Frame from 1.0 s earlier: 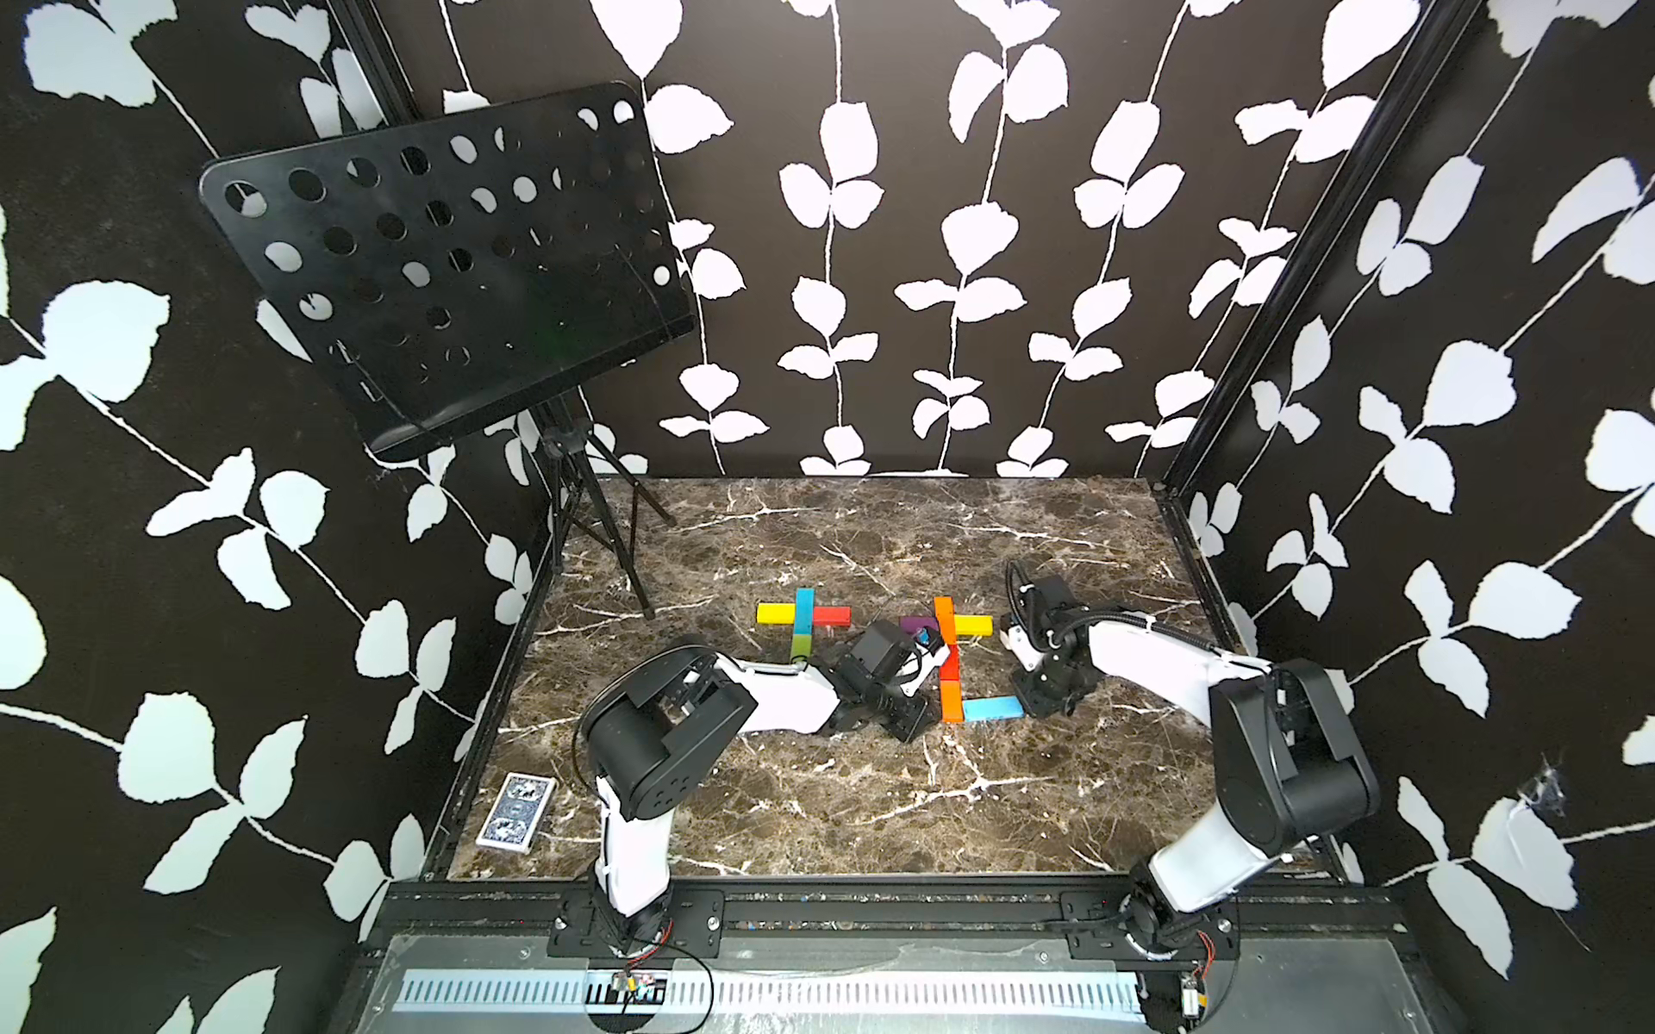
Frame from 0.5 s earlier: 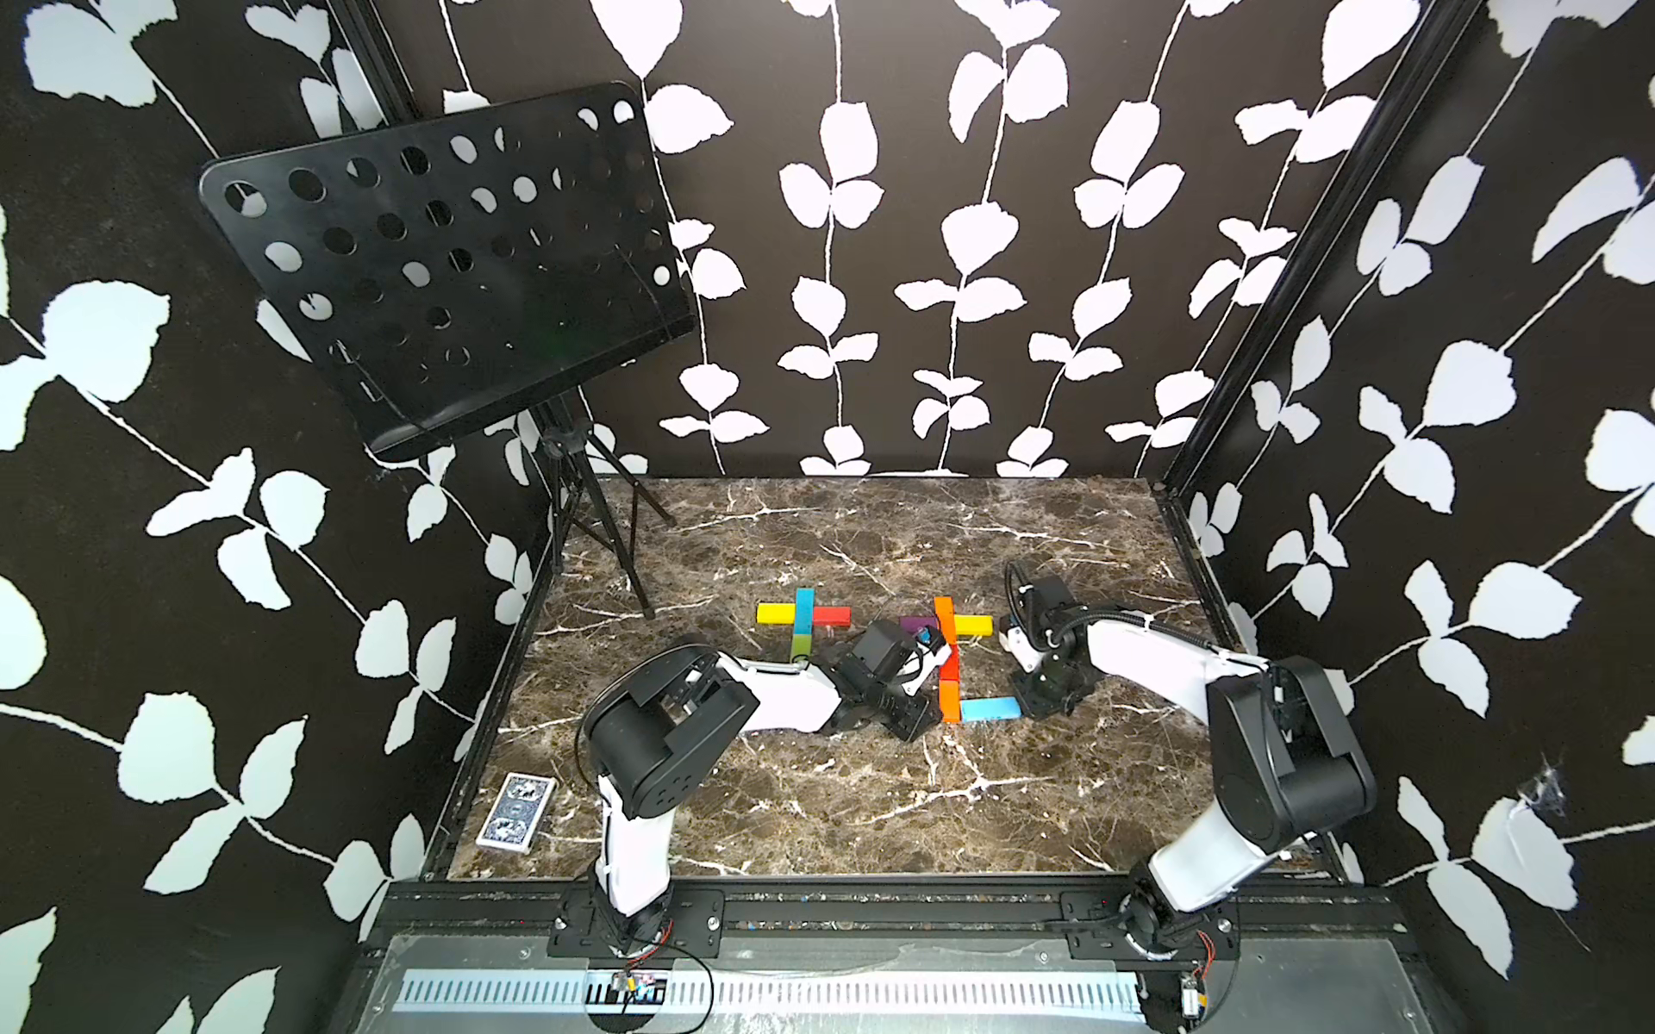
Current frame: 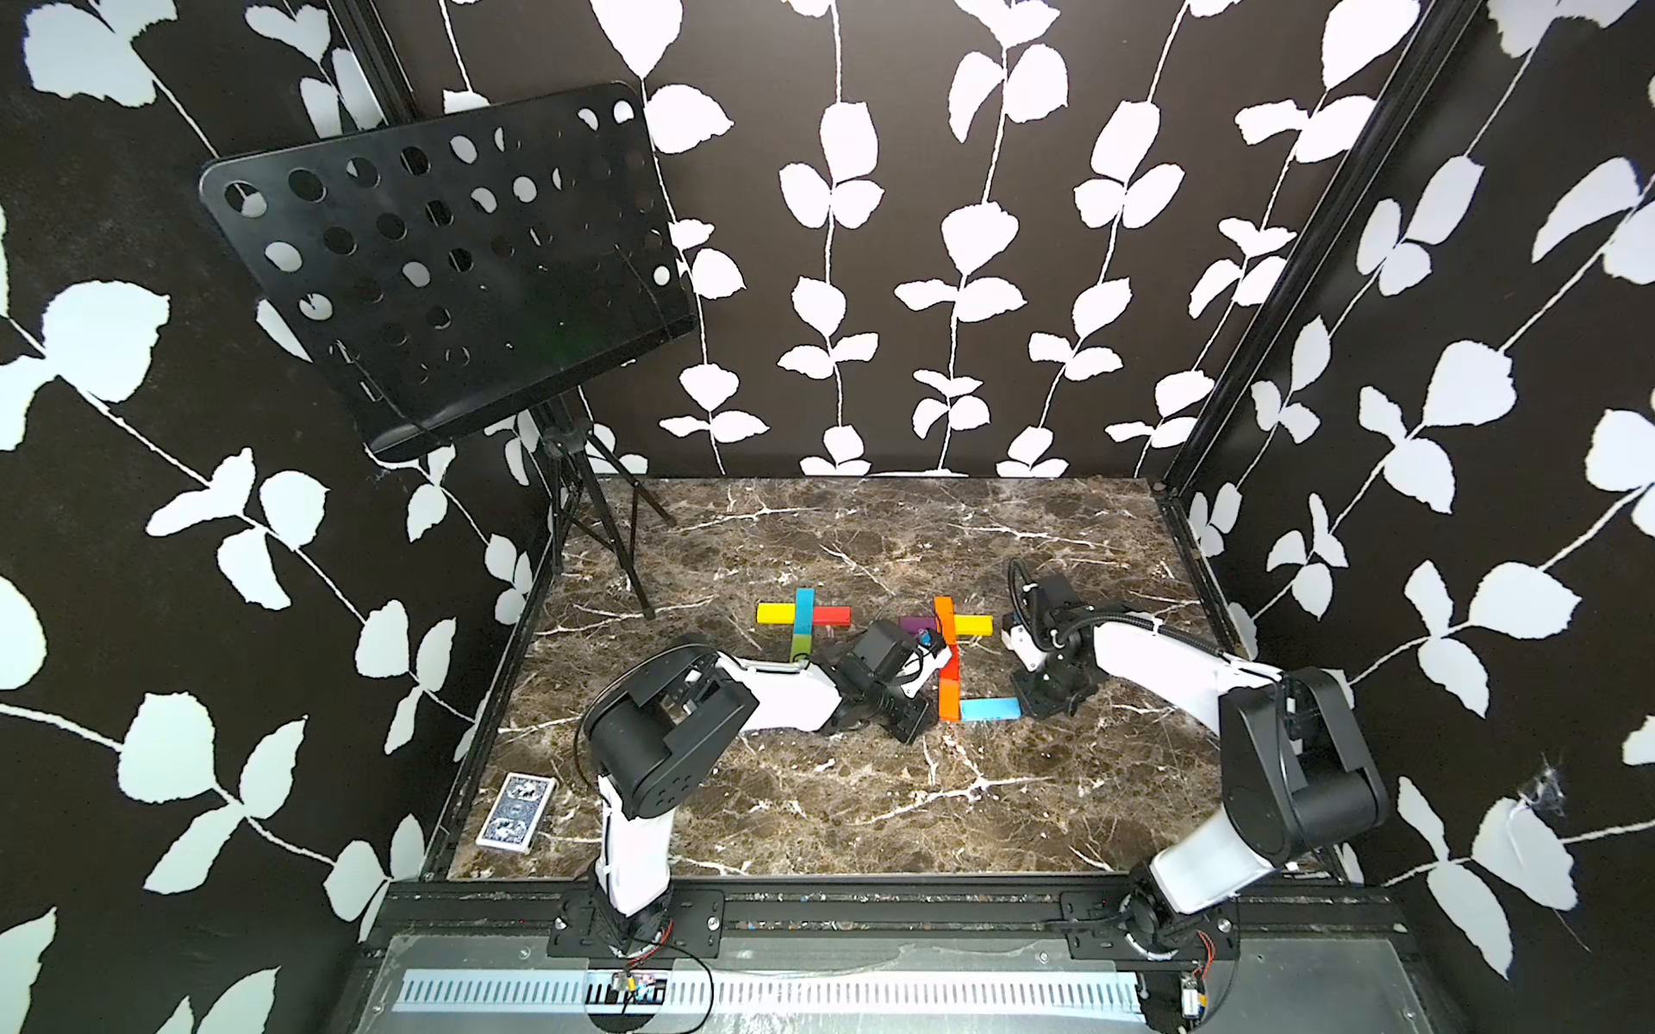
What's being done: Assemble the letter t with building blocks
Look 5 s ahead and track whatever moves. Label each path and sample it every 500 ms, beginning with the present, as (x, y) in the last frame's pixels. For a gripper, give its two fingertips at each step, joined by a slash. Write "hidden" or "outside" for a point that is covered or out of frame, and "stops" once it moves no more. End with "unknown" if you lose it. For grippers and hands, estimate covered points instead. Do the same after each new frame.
robot's left gripper: (930, 716)/(938, 721) (930, 709)/(934, 711) (929, 711)/(938, 716) (927, 709)/(938, 715) (928, 698)/(937, 701) (897, 687)/(920, 698) (852, 631)/(905, 670) (641, 678)/(709, 670) (627, 667)/(695, 667) (646, 634)/(708, 640) (651, 610)/(710, 617)
robot's right gripper: (1023, 711)/(1039, 705) (1023, 702)/(1041, 696) (1020, 700)/(1038, 694) (1019, 702)/(1037, 696) (1019, 702)/(1037, 696) (1019, 702)/(1036, 696) (1008, 678)/(1062, 667) (1083, 659)/(1142, 670) (1090, 637)/(1148, 649) (1058, 616)/(1117, 616) (1062, 614)/(1121, 614)

